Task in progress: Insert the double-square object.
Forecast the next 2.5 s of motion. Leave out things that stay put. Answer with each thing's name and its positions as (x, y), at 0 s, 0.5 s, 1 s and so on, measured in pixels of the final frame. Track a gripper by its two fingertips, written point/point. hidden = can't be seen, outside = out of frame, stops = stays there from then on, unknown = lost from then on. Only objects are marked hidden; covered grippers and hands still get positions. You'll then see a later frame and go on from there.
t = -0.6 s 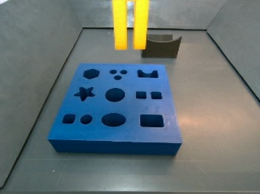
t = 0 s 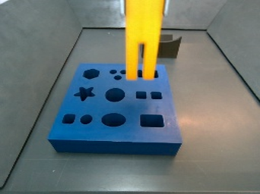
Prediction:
yellow double-square peg: (143, 37) (148, 45) (153, 53) (156, 62) (153, 75) (152, 81)
robot gripper: (123, 16)/(166, 16) (130, 27)/(171, 28) (137, 39)/(176, 40) (140, 50)/(177, 51) (138, 64)/(173, 66) (137, 71)/(171, 74)

